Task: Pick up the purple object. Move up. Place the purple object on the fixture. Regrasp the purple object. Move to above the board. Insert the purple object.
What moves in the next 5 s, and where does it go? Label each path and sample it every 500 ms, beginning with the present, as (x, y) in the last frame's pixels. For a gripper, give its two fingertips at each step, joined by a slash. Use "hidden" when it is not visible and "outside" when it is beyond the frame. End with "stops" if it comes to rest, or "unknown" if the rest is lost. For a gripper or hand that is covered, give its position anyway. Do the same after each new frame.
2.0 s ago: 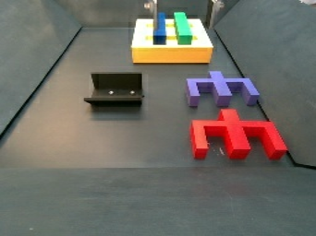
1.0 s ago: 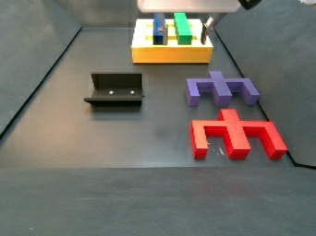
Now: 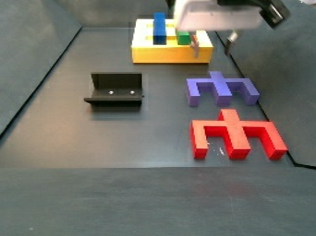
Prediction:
purple three-pronged block: (222, 89) (222, 89) (222, 89) (223, 89) (223, 90) (224, 90) (225, 92) (227, 78) (219, 72) (199, 66) (181, 49)
gripper: (195, 56)/(225, 54) (198, 72)/(229, 72) (203, 78)/(234, 78) (203, 82)/(234, 81) (210, 82)/(224, 82) (209, 82)/(223, 82) (210, 84)/(224, 84) (211, 70)/(226, 71) (203, 67)/(219, 68) (185, 59)/(201, 61) (170, 40)/(188, 40)

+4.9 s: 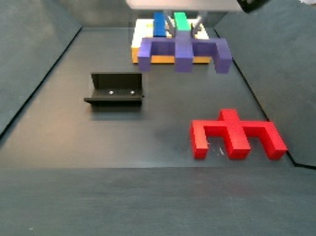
purple three-pronged block: (184, 51) (171, 39) (158, 30) (138, 38) (121, 53) (111, 68) (111, 75) (113, 79) stops
gripper: (172, 43)/(190, 44) (159, 30)/(178, 28) (146, 19)/(165, 16) (130, 26)/(148, 24) (115, 39)/(132, 39) (104, 52)/(120, 54) (106, 60)/(121, 61) (96, 60)/(131, 62) (94, 46)/(129, 47) (91, 43)/(126, 41) (83, 42)/(120, 39)

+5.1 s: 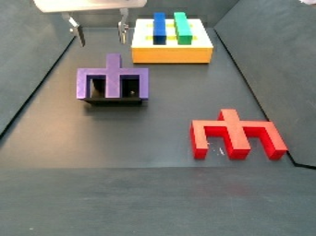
purple three-pronged block: (113, 79) (113, 79) (113, 79) (113, 79) (113, 79) (113, 79) (114, 78) (114, 78) (112, 77) (111, 63) (99, 7)
gripper: (83, 43)/(120, 41) (84, 49)/(122, 48) (92, 50)/(129, 49) (97, 60)/(134, 60) (95, 63)/(131, 64) (96, 65)/(132, 65) (107, 68)/(123, 68) (107, 67)/(123, 68) (105, 66)/(121, 66) (103, 55)/(120, 55) outside

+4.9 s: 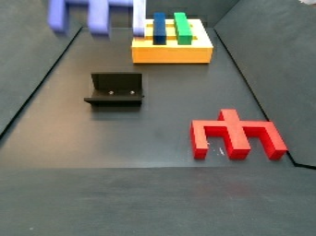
purple three-pronged block: (99, 7) hidden hidden hidden hidden hidden hidden (166, 0) (170, 4) (172, 8) (171, 11)
gripper: outside outside outside outside outside outside outside outside outside outside (164, 1)/(175, 1)

